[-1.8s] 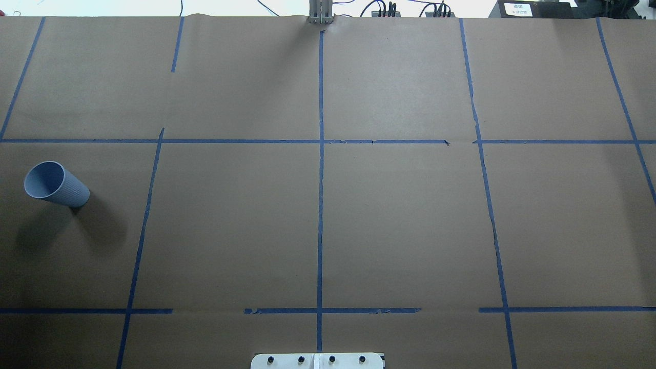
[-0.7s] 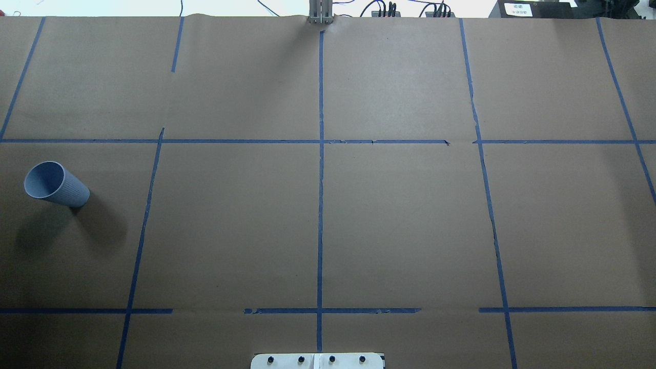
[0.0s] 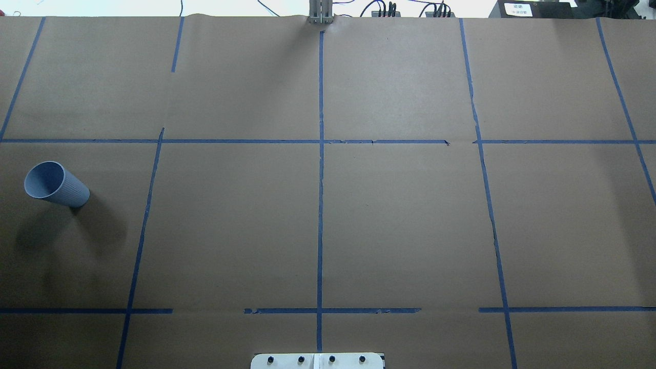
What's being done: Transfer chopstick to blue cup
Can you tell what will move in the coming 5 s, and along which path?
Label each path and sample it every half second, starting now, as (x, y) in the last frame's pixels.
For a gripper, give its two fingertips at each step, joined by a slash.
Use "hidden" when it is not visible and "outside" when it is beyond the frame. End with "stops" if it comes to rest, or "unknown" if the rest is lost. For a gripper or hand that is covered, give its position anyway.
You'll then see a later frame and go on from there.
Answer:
blue cup: (56, 184) (56, 184) (57, 184) (61, 182) (67, 177) (152, 166) (244, 160) (285, 173) (320, 183) stops
robot's left gripper: outside outside/(28, 172) (18, 181)/(54, 182) (33, 185)/(59, 184) (55, 179)/(56, 179) (100, 146)/(102, 146) (237, 167)/(239, 166) (296, 181)/(298, 180) (304, 187)/(305, 187) (294, 188)/(312, 185) (274, 180)/(315, 173)

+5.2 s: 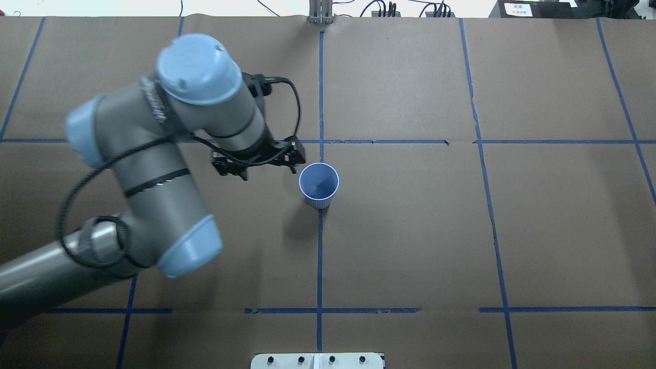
robot's left gripper: (251, 176)/(294, 170) (144, 134)/(194, 135) (60, 89)/(112, 97) (7, 58)/(59, 71) outside/(50, 67) outside/(50, 67) (0, 54)/(51, 67) (0, 54)/(52, 66) (0, 54)/(51, 67) (1, 59)/(51, 71) outside/(31, 78)

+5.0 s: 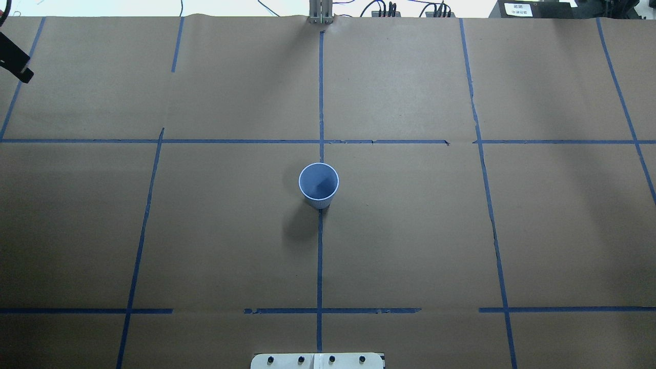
pink chopstick: hidden (633, 74) (518, 96) (387, 122) (329, 144) (318, 157) (314, 159) stops
robot's left gripper: outside/(28, 79) outside outside outside outside outside outside outside outside outside outside
robot's right gripper: outside outside (534, 35)/(540, 36) (390, 88)/(395, 89) (331, 114)/(335, 114) (316, 122)/(323, 123) (302, 120)/(340, 122) (387, 113)/(439, 113) (565, 90)/(618, 83) outside outside

